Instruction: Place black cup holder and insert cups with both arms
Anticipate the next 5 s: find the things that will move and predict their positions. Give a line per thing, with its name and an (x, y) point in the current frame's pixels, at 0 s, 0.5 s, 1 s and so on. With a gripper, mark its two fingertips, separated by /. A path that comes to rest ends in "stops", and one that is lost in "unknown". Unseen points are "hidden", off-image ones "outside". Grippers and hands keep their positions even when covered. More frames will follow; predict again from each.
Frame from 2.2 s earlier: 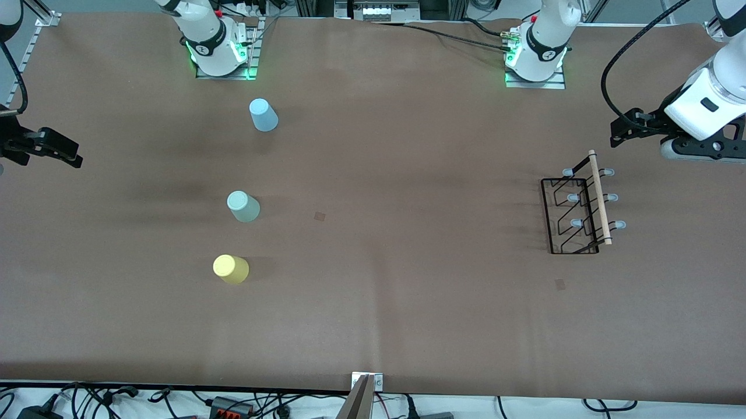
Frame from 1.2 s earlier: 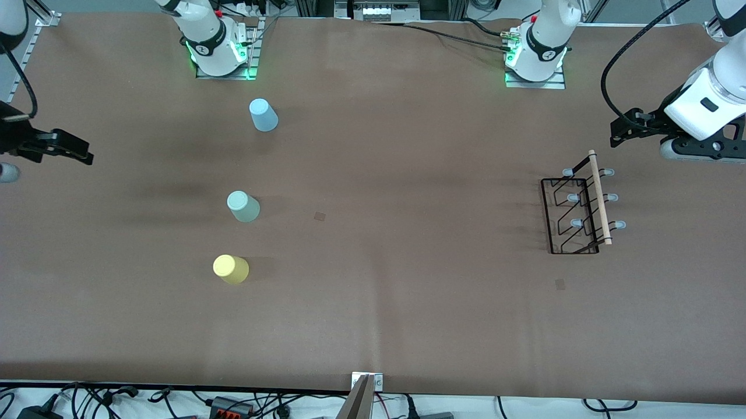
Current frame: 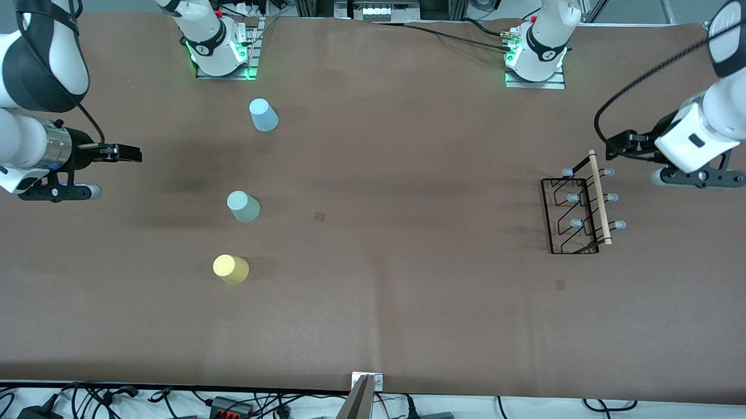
black wire cup holder with wooden handle: (579, 208) (579, 208) (579, 208) (578, 208) (558, 212) (530, 218) (460, 215) (403, 210) (380, 208) stops
robot's left gripper: (609, 156)/(654, 159) (606, 197)/(646, 201) (585, 197)/(620, 201) (587, 195)/(601, 197) (594, 196)/(600, 197) (580, 202)/(587, 204) (461, 191)/(467, 192) (388, 189)/(394, 189) (376, 189)/(381, 189) (368, 190)/(386, 190) (403, 191)/(443, 195)
robot's right gripper: (99, 158)/(139, 158) (130, 169)/(166, 169) (165, 180)/(199, 182) (179, 186)/(212, 189) (186, 192)/(217, 196) (208, 201)/(237, 207) (216, 201)/(245, 205) (224, 199)/(253, 203) (226, 203)/(254, 207) stops

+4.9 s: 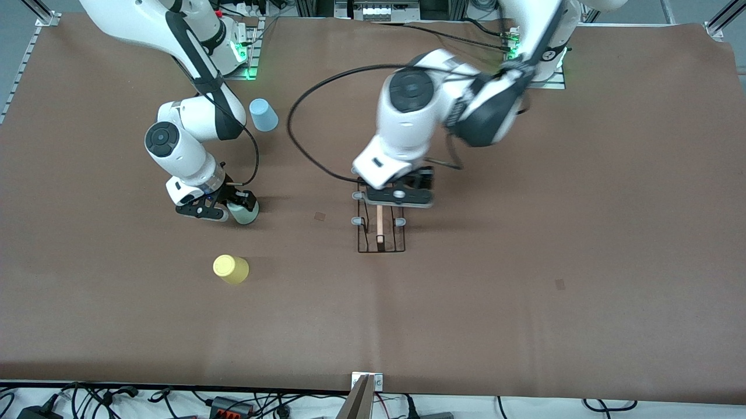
pale green cup: (242, 208) (244, 194) (292, 158) (321, 161) (350, 164) (355, 173) (360, 178) stops
robot's left gripper: (376, 190)/(413, 192) (495, 185)/(540, 192) (596, 175)/(642, 189) (601, 165)/(646, 179) (609, 151)/(655, 158) (618, 148)/(665, 151) stops
robot's right gripper: (230, 206)/(250, 209) (221, 191)/(242, 194) (288, 145)/(309, 154) (336, 151)/(355, 162) (340, 155)/(359, 167) (337, 155)/(362, 170) (251, 181)/(285, 189) (189, 228)/(224, 225) (196, 255)/(230, 251) (213, 265)/(245, 260) (209, 269)/(241, 265)

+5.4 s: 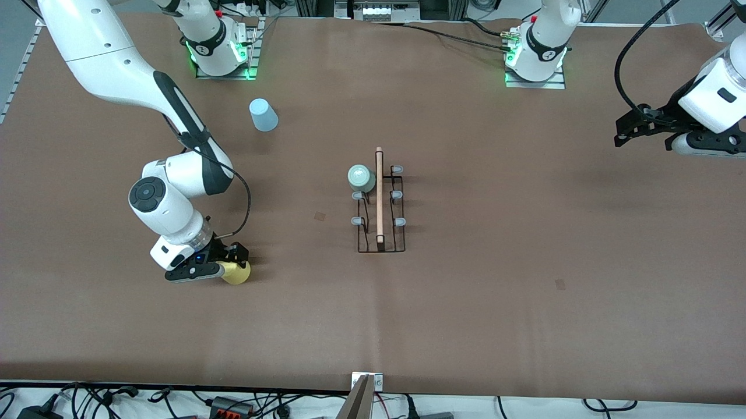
yellow cup: (233, 270) (235, 266) (255, 228) (328, 206) (339, 211) (350, 216) (358, 225) stops
robot's right gripper: (211, 271)/(242, 266) (218, 269)/(241, 265) (236, 220)/(262, 222) (321, 196)/(344, 202) (344, 201)/(366, 208) (343, 209)/(365, 216) (343, 212)/(369, 219) (302, 214)/(335, 224) (118, 174)/(161, 184) (33, 132)/(78, 140) (52, 143)/(96, 147)

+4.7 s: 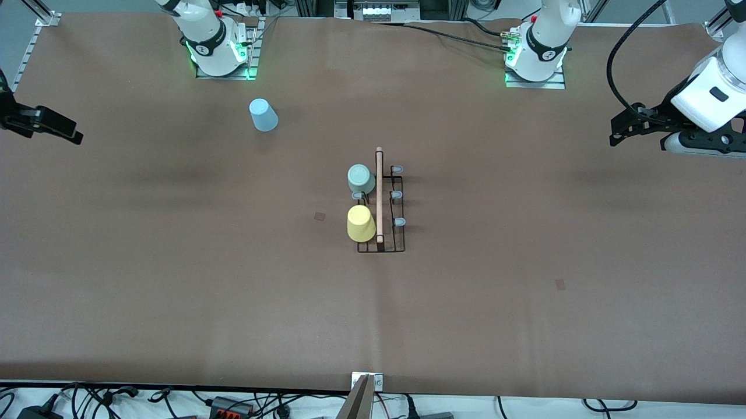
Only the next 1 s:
robot's right gripper: (35, 134)/(80, 140) (51, 145)/(96, 149) (47, 147)/(91, 151)

